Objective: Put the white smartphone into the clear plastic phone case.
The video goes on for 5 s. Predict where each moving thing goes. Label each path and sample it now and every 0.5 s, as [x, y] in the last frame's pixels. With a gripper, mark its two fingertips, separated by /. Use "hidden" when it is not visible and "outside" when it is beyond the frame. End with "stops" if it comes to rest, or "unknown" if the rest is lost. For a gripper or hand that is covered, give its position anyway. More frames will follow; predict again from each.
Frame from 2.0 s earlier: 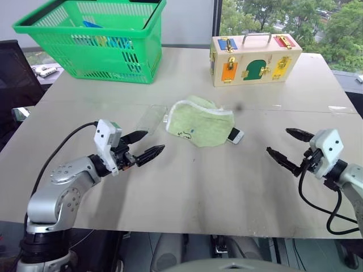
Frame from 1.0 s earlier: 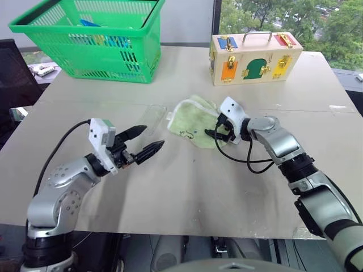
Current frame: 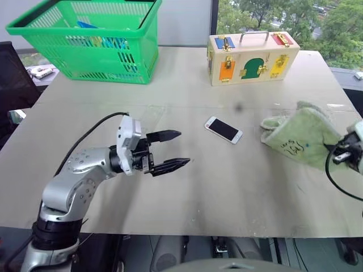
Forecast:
light green cloth: [305, 137] [307, 150] [256, 162] [259, 163] [278, 152] [315, 144] [321, 147] [311, 148] stops
clear plastic phone case: [151, 120] [151, 120] [151, 120] [151, 120] [155, 120] [155, 120] [155, 120] [155, 119] [154, 119] [154, 118] [165, 122]
left gripper: [181, 133]/[191, 160] [169, 134]/[181, 154] [148, 118]/[167, 129] [153, 121]/[170, 135] [154, 130]/[171, 146] [159, 128]/[176, 143] [160, 126]/[176, 142] [154, 122]/[171, 137] [149, 122]/[165, 136] [143, 122]/[159, 136] [159, 133]/[164, 137]
right gripper: [324, 143]/[323, 146] [334, 143]/[306, 160] [282, 141]/[268, 168] [254, 155]/[247, 180] [280, 164]/[278, 168] [325, 143]/[319, 149] [349, 132]/[325, 147] [327, 139]/[307, 157] [289, 134]/[272, 159] [250, 129]/[238, 162] [249, 133]/[235, 164]

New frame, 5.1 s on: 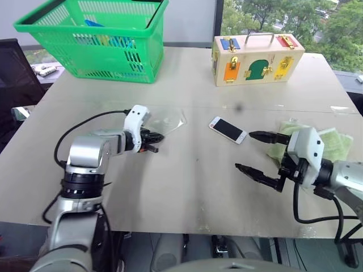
clear plastic phone case: [167, 123] [171, 124] [174, 125] [177, 124] [171, 121] [153, 126] [153, 128] [153, 130] [152, 131] [156, 134] [178, 144]
left gripper: [162, 135]/[164, 137] [187, 121]/[188, 124] [174, 120]/[176, 123] [165, 122]/[167, 124] [158, 122]/[160, 125] [140, 135]/[143, 138] [141, 135]/[142, 147] [142, 134]/[141, 156] [146, 134]/[144, 150] [156, 145]/[156, 149] [190, 153]/[192, 157]
right gripper: [248, 134]/[235, 164] [250, 134]/[236, 165] [249, 135]/[236, 164] [248, 134]/[235, 164] [247, 134]/[234, 163] [241, 135]/[231, 165] [244, 139]/[235, 170] [248, 143]/[239, 175] [250, 145]/[240, 178] [251, 143]/[240, 177] [253, 144]/[242, 177]

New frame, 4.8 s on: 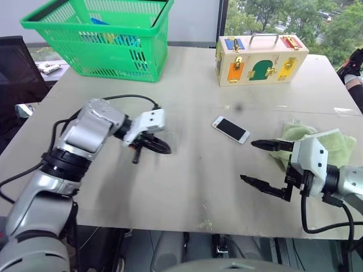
white smartphone: [231, 130] [231, 130] [231, 130] [231, 130] [231, 130] [231, 130] [233, 133] [222, 129] [211, 137] [209, 139] [209, 139]
clear plastic phone case: [162, 139] [194, 150] stops
left gripper: [170, 149]/[171, 152] [210, 154]/[212, 161] [203, 141]/[211, 162] [185, 142]/[196, 161] [168, 142]/[182, 160] [157, 141]/[174, 158] [156, 144]/[174, 162] [158, 147]/[175, 164] [153, 151]/[171, 168] [152, 150]/[170, 168] [151, 146]/[168, 166]
right gripper: [251, 143]/[240, 176] [254, 144]/[244, 177] [251, 142]/[240, 172] [245, 135]/[234, 159] [239, 127]/[228, 145] [236, 124]/[226, 138] [237, 127]/[229, 140] [228, 124]/[221, 139] [216, 135]/[210, 145] [219, 132]/[213, 152] [223, 127]/[217, 149]

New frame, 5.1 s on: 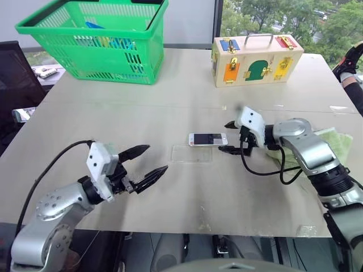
white smartphone: [209, 139] [209, 139] [208, 138] [210, 138] [212, 138] [217, 144] [215, 155] [213, 167] [213, 167] [214, 168] [217, 161]
left gripper: [150, 146]/[168, 166] [150, 154]/[165, 175] [150, 159]/[166, 179] [151, 158]/[166, 179] [151, 158]/[167, 179] [152, 156]/[166, 178] [153, 154]/[166, 176] [155, 152]/[166, 175] [156, 155]/[168, 177] [155, 155]/[168, 177] [158, 154]/[171, 176]
right gripper: [224, 126]/[218, 148] [217, 123]/[212, 144] [211, 125]/[210, 144] [213, 128]/[213, 146] [215, 130]/[215, 147] [223, 134]/[223, 152] [224, 140]/[225, 163] [226, 146]/[226, 173] [213, 152]/[222, 178] [212, 155]/[220, 176] [218, 149]/[221, 173]

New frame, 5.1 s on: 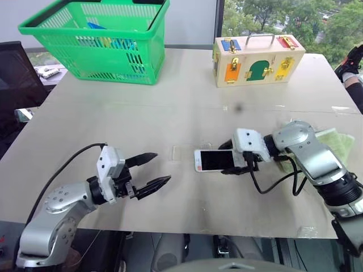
white smartphone: [218, 160] [200, 149] [198, 150] [198, 152] [198, 152] [198, 152] [198, 152] [198, 152] [197, 152] [193, 152] [190, 152]
left gripper: [158, 154]/[171, 176] [156, 152]/[169, 173] [154, 154]/[169, 174] [152, 153]/[166, 174] [140, 151]/[154, 172] [142, 151]/[155, 172] [144, 151]/[158, 172] [150, 155]/[158, 166] [155, 158]/[158, 161] [161, 156]/[163, 159] [166, 155]/[168, 157]
right gripper: [218, 148]/[221, 172] [205, 140]/[202, 160] [202, 140]/[201, 161] [201, 137]/[200, 165] [199, 132]/[197, 157] [191, 141]/[189, 155] [184, 150]/[183, 153] [200, 142]/[200, 145] [215, 135]/[215, 138] [213, 143]/[213, 146] [211, 150]/[211, 153]

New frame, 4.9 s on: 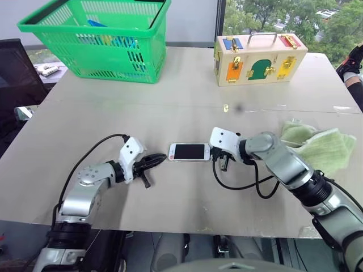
light green cloth: [314, 148] [314, 148] [314, 148] [314, 148] [314, 148] [314, 148] [314, 148] [314, 148] [313, 151] [313, 156] [315, 154]
white smartphone: [189, 152] [193, 152] [205, 155] [202, 155] [202, 155] [198, 155] [195, 155] [195, 155] [195, 158] [195, 162] [195, 162]
clear plastic phone case: [189, 153] [193, 154] [204, 156] [202, 156] [202, 156] [198, 156] [195, 156] [195, 156] [195, 159] [195, 162] [195, 162]
left gripper: [166, 155]/[167, 157] [171, 156]/[172, 158] [182, 160]/[184, 163] [176, 160]/[178, 162] [179, 163]/[180, 165] [176, 162]/[178, 164] [170, 156]/[171, 158] [184, 153]/[186, 156] [186, 156]/[188, 158] [185, 160]/[187, 162] [189, 160]/[191, 162]
right gripper: [211, 150]/[211, 153] [214, 152]/[214, 155] [238, 150]/[238, 153] [227, 150]/[227, 152] [225, 151]/[225, 154] [219, 151]/[219, 154] [217, 148]/[217, 151] [208, 149]/[208, 152] [205, 150]/[205, 153] [208, 151]/[208, 154] [211, 157]/[211, 160]

